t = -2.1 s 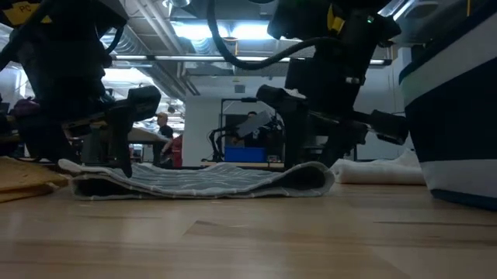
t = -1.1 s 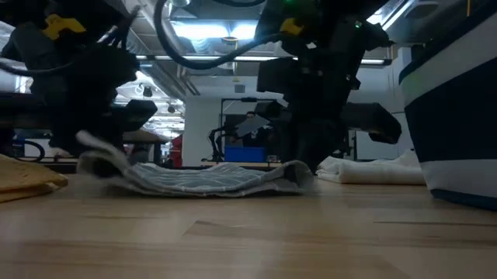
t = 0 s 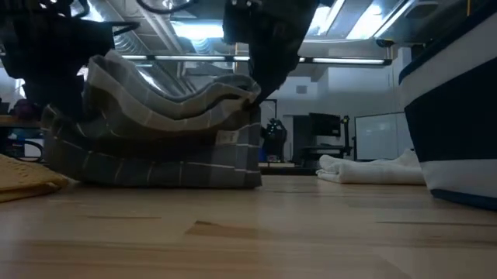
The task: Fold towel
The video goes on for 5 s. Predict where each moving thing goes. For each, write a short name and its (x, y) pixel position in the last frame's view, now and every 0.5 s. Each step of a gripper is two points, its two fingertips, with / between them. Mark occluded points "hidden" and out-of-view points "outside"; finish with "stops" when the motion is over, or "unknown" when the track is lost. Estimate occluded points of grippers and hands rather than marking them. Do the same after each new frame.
gray checked towel: (154, 133) (149, 136) (134, 155) (128, 156) (123, 158) (121, 163) stops
robot's left gripper: (83, 122)/(83, 122) (87, 142)/(87, 142) (62, 157)/(63, 157) (59, 158)/(60, 158) (54, 163)/(60, 162) (61, 161)/(78, 157) (93, 139)/(101, 135) (120, 118)/(127, 114) stops
robot's right gripper: (246, 110)/(246, 110) (238, 117)/(238, 117) (230, 140)/(231, 141) (229, 140)/(234, 140) (227, 139)/(231, 140) (224, 134)/(227, 139) (218, 124)/(219, 131) (184, 117)/(186, 124) (165, 150)/(169, 156) (178, 158)/(187, 162) (168, 144)/(178, 151)

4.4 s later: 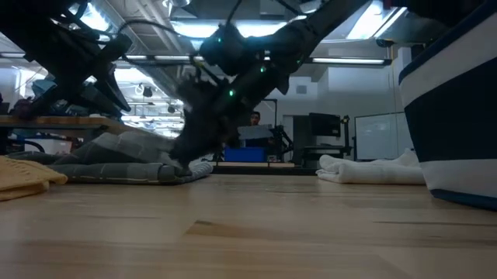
gray checked towel: (121, 161) (121, 162) (121, 162) (125, 163) (142, 166) (158, 168) (162, 168) (164, 171) (165, 172) (152, 170) (152, 170)
robot's left gripper: (124, 116)/(130, 112) (124, 116)/(129, 112) (124, 116)/(130, 112) (124, 116)/(130, 112) (123, 117)/(129, 113) (119, 125)/(122, 121) (108, 156)/(115, 153) (125, 180)/(136, 178) (135, 172)/(136, 172) (121, 160)/(122, 160) (125, 152)/(133, 153)
robot's right gripper: (172, 155)/(180, 160) (183, 154)/(193, 159) (163, 150)/(173, 157) (173, 175)/(184, 181) (221, 186)/(233, 191) (234, 181)/(244, 186) (236, 182)/(245, 187) (236, 181)/(245, 187) (237, 181)/(245, 187) (237, 180)/(246, 186) (230, 178)/(238, 184)

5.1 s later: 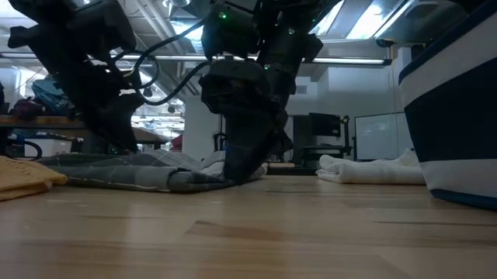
gray checked towel: (152, 170) (152, 170) (152, 170) (152, 170) (152, 170) (151, 170) (151, 170) (154, 171) (163, 172) stops
robot's left gripper: (127, 150)/(136, 151) (138, 136)/(143, 140) (138, 135)/(143, 139) (138, 135)/(143, 139) (138, 136)/(143, 140) (137, 138)/(141, 141) (117, 153)/(106, 155) (108, 166)/(92, 169) (158, 175)/(147, 177) (156, 139)/(144, 134) (83, 160)/(59, 158)
robot's right gripper: (228, 177)/(236, 183) (182, 134)/(185, 136) (176, 126)/(178, 123) (185, 152)/(183, 147) (190, 186)/(186, 176) (204, 190)/(203, 188) (224, 196)/(223, 194) (192, 164)/(192, 163) (192, 125)/(192, 125) (226, 138)/(225, 137) (211, 144)/(213, 142)

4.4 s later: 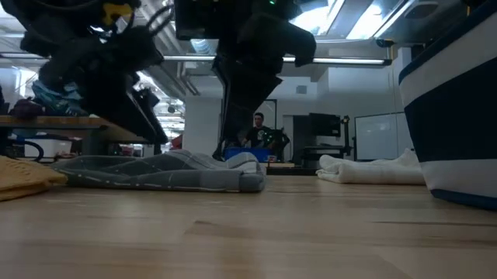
gray checked towel: (164, 172) (164, 172) (164, 172) (164, 172) (170, 171) (177, 170) (189, 153) (202, 136) (212, 131) (206, 130) (189, 124)
robot's left gripper: (165, 142)/(154, 138) (92, 159)/(70, 157) (85, 157)/(57, 160) (79, 178)/(48, 185) (82, 180)/(73, 183) (76, 166)/(76, 166) (56, 104)/(55, 104) (117, 83)/(117, 83) (146, 90)/(146, 90) (134, 97)/(134, 97) (22, 53)/(21, 53)
robot's right gripper: (227, 138)/(226, 137) (214, 140)/(214, 138) (227, 172)/(228, 165) (221, 196)/(223, 186) (223, 197)/(223, 193) (236, 170)/(236, 170) (235, 72)/(235, 73) (262, 79)/(262, 79) (268, 83)/(268, 83) (277, 89)/(277, 89) (273, 36)/(273, 37)

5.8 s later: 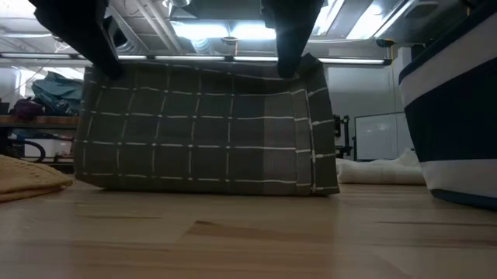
gray checked towel: (207, 129) (216, 135) (221, 147) (226, 158) (231, 167) (231, 168) (219, 171) (212, 174) (210, 174) stops
robot's left gripper: (121, 77)/(120, 76) (144, 87)/(143, 86) (154, 111)/(156, 113) (136, 144)/(140, 148) (146, 145)/(147, 146) (172, 132)/(171, 132) (155, 177)/(154, 178) (142, 182)/(141, 183) (145, 167)/(145, 168) (158, 113)/(158, 112) (159, 102)/(158, 99)
robot's right gripper: (287, 77)/(287, 77) (272, 83)/(272, 82) (281, 114)/(281, 106) (297, 139)/(295, 128) (290, 140)/(289, 131) (261, 147)/(264, 143) (247, 151)/(251, 146) (290, 187)/(289, 177) (275, 157)/(276, 148) (272, 105)/(275, 104) (288, 1)/(291, 10)

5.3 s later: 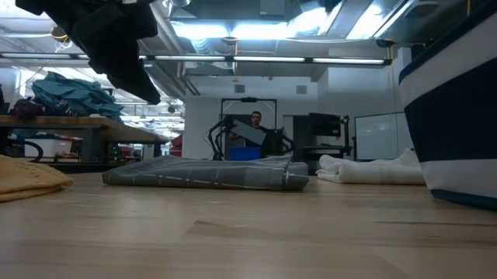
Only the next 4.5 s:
robot's left gripper: (159, 102)/(158, 99) (150, 114)/(152, 111) (140, 130)/(145, 127) (135, 149)/(141, 145) (143, 161)/(150, 155) (139, 171)/(147, 166) (148, 179)/(156, 174) (154, 176)/(162, 170) (161, 176)/(164, 173) (186, 154)/(186, 154)
robot's right gripper: (319, 10)/(326, 16) (297, 65)/(304, 84) (283, 99)/(301, 122) (293, 121)/(316, 143) (305, 136)/(330, 155) (299, 140)/(324, 158) (289, 159)/(317, 179) (273, 172)/(299, 192) (269, 169)/(284, 182) (265, 162)/(270, 166)

